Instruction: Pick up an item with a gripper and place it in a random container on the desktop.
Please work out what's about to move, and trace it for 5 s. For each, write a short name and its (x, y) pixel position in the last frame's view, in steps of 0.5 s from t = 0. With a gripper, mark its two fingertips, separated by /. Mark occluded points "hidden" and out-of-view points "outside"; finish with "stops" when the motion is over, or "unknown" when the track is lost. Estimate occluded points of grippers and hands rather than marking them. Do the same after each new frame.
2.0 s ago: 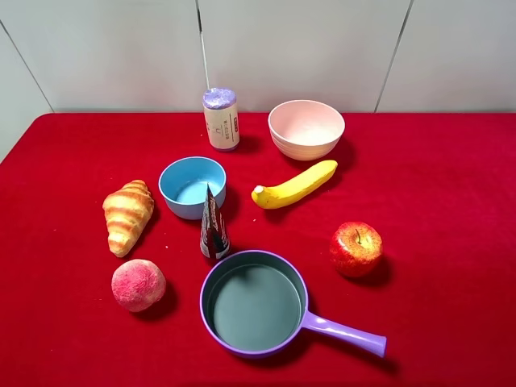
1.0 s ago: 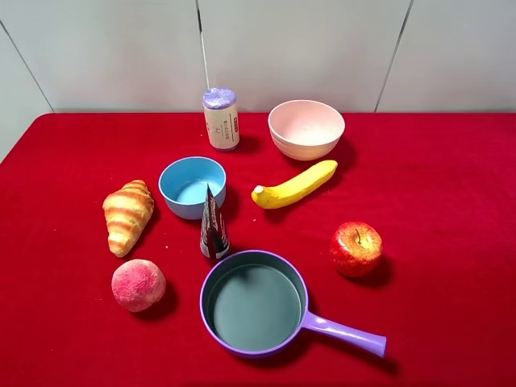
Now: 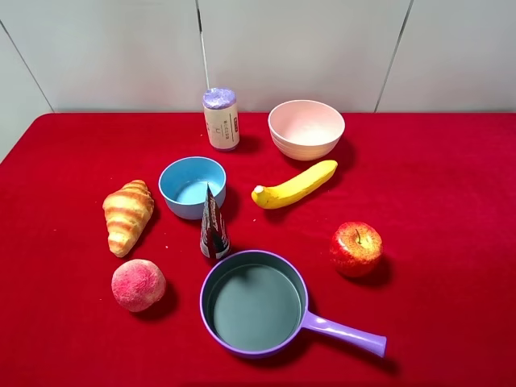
black robot gripper: outside outside outside outside outside (399, 93)/(394, 78) (318, 75)/(312, 62) (264, 55)/(258, 43) (232, 42)/(226, 30) (216, 48)/(209, 35) (212, 66)/(202, 53)

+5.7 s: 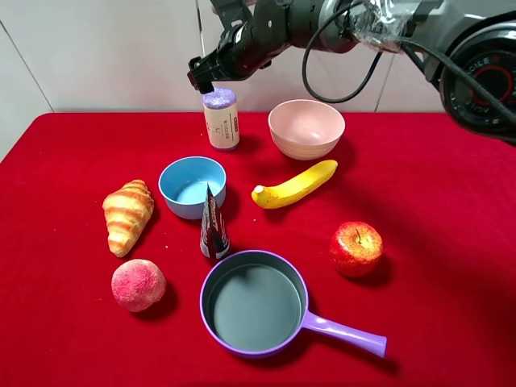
purple garbage bag roll with white label: (221, 119) (221, 119) (221, 119) (221, 119) (222, 119) (223, 119) (224, 119) (223, 106) (221, 88) (221, 82) (245, 91)
black robot gripper: (205, 91)/(192, 77) (205, 106)/(193, 93) (207, 118)/(194, 106) (207, 123)/(194, 110) (211, 122)/(195, 111) (215, 121)/(197, 113) (216, 121)/(197, 113) (214, 105)/(194, 96) (211, 83)/(190, 72) (210, 77)/(188, 62) (238, 86)/(213, 72)

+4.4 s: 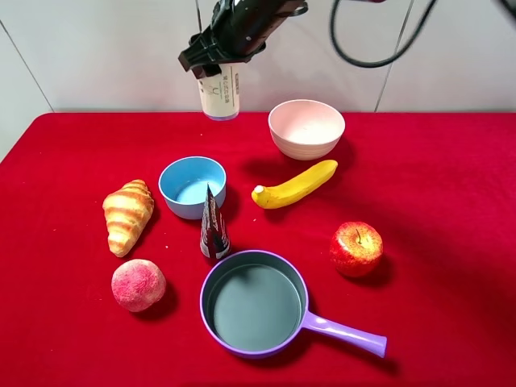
purple garbage bag roll with white label: (218, 81) (242, 90) (267, 100) (297, 120) (298, 168) (279, 220) (262, 259) (254, 276) stops
black robot gripper: (206, 76)/(185, 61) (234, 85)/(210, 70) (262, 95)/(236, 80) (299, 119)/(268, 105) (293, 180)/(272, 159) (264, 247)/(254, 215) (253, 303)/(239, 262) (246, 325)/(234, 283) (248, 330)/(232, 285) stops

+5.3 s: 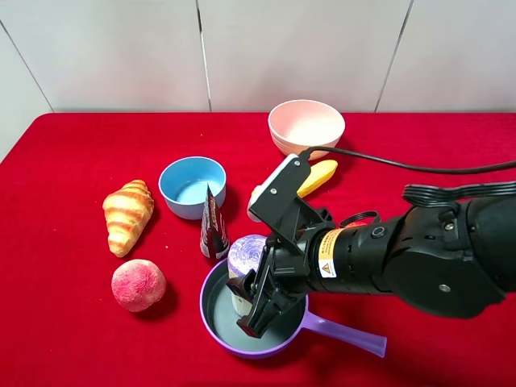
black robot gripper: (249, 330)/(234, 285) (253, 333)/(234, 297) (274, 343)/(249, 307) (295, 352)/(265, 317) (332, 360)/(297, 323) (420, 360)/(378, 320) (477, 319)/(439, 290) (498, 258)/(485, 241) outside outside outside

